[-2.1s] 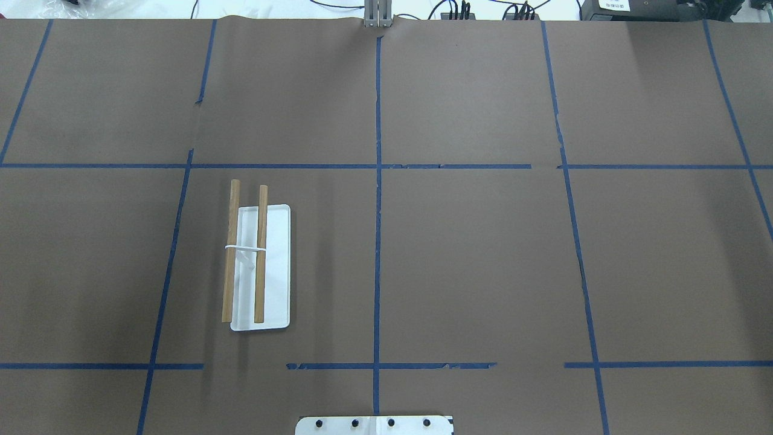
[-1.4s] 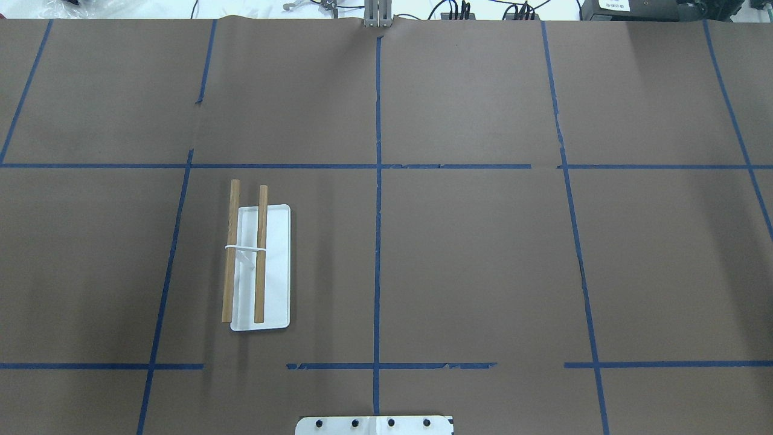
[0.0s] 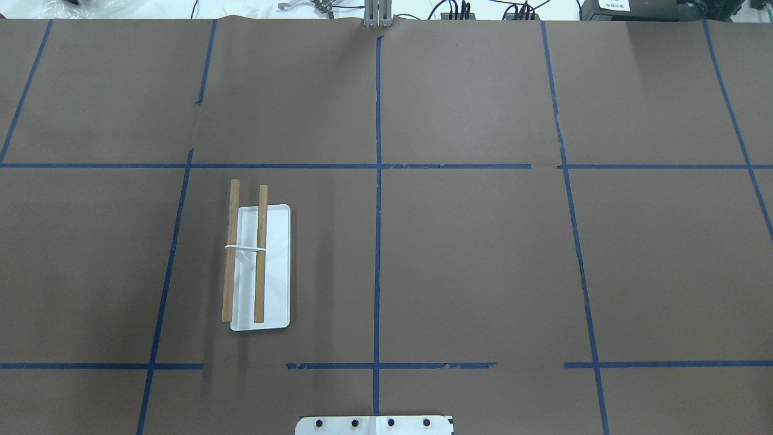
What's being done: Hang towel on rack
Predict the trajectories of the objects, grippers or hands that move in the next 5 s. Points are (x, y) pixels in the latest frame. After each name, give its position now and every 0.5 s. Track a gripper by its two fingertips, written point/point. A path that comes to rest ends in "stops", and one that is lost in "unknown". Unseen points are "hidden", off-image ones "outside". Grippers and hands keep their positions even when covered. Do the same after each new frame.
purple towel: hidden hidden hidden hidden hidden (771, 197) (766, 196) (758, 172) (728, 73) (650, 23) (545, 32)
robot's left gripper: outside outside outside outside outside outside outside outside outside outside outside/(18, 80)
robot's right gripper: outside outside outside outside outside outside outside outside outside (663, 21)/(669, 19) (546, 36)/(551, 36)

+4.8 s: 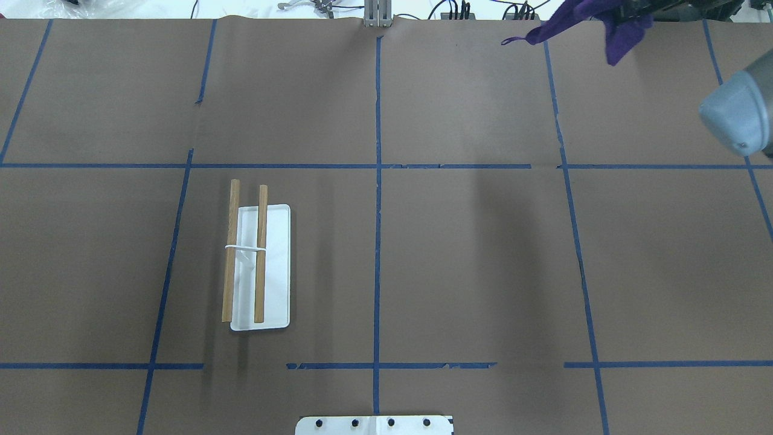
purple towel: (592, 19) (482, 54) (415, 98) (406, 103) (403, 101) (402, 102) (401, 103) (400, 104) (400, 104) (403, 104) (378, 159)
robot's left gripper: outside (56, 100)/(84, 74) (203, 122)/(227, 79) (286, 137)/(305, 86) (330, 133)/(345, 78) (349, 140)/(363, 84) (357, 141)/(371, 84) (358, 142)/(373, 86) (365, 131)/(373, 101) (369, 118)/(370, 117) (371, 117)/(371, 116)
robot's right gripper: (590, 24)/(596, 23) (483, 68)/(489, 68) (423, 106)/(429, 106) (411, 110)/(417, 108) (407, 109)/(414, 108) (405, 111)/(412, 110) (405, 111)/(412, 110) (404, 112)/(411, 110) (404, 112)/(411, 110) (402, 113)/(409, 112) (387, 122)/(424, 115)

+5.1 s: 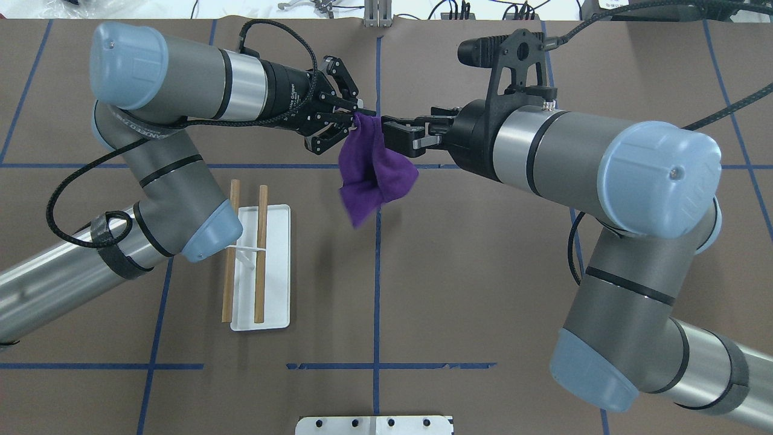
purple towel: (374, 168) (377, 162) (385, 143) (387, 156) (388, 183) (361, 212) (318, 240) (282, 257) (257, 258) (253, 257) (263, 262)
robot's left gripper: (371, 117)/(371, 115) (371, 117)/(371, 115) (378, 104)/(378, 102) (386, 92)/(387, 90) (377, 133)/(378, 132) (339, 168)/(340, 167) (288, 211)/(290, 210) (222, 219)/(224, 218) (177, 201)/(178, 200) (154, 207)/(160, 204) (130, 220)/(177, 199)
robot's right gripper: (386, 124)/(429, 115) (415, 144)/(467, 131) (531, 131)/(575, 122) (647, 115)/(692, 109) (750, 146)/outside outside outside outside stops

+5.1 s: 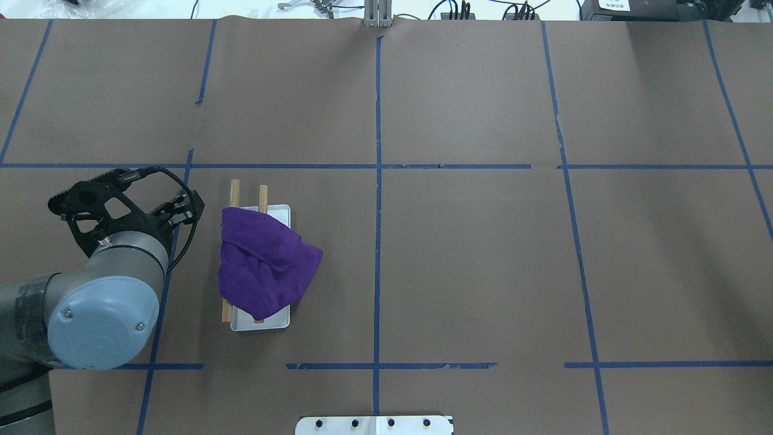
robot's left gripper: (126, 220)/(178, 197) (105, 211)/(166, 192) (96, 220)/(161, 212) (55, 186)/(121, 190) outside/(16, 129) outside outside outside outside outside outside

